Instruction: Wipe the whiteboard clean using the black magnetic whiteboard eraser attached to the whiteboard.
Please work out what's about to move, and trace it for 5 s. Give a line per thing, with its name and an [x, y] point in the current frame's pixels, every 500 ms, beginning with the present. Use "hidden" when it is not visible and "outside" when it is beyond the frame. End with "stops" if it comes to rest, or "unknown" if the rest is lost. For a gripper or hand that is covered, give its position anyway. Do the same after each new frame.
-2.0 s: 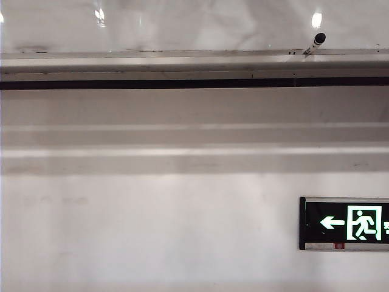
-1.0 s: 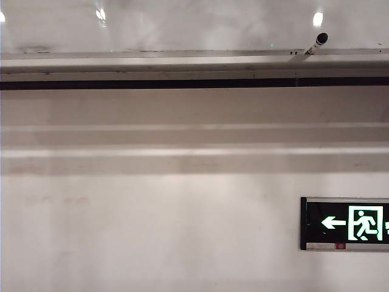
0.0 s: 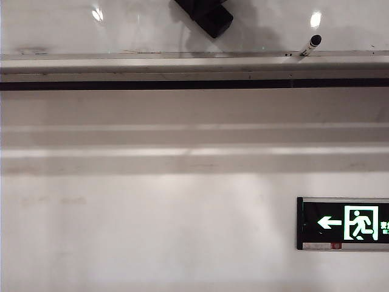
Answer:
black whiteboard eraser: [205, 12] hidden [205, 2] hidden hidden hidden hidden hidden hidden hidden hidden

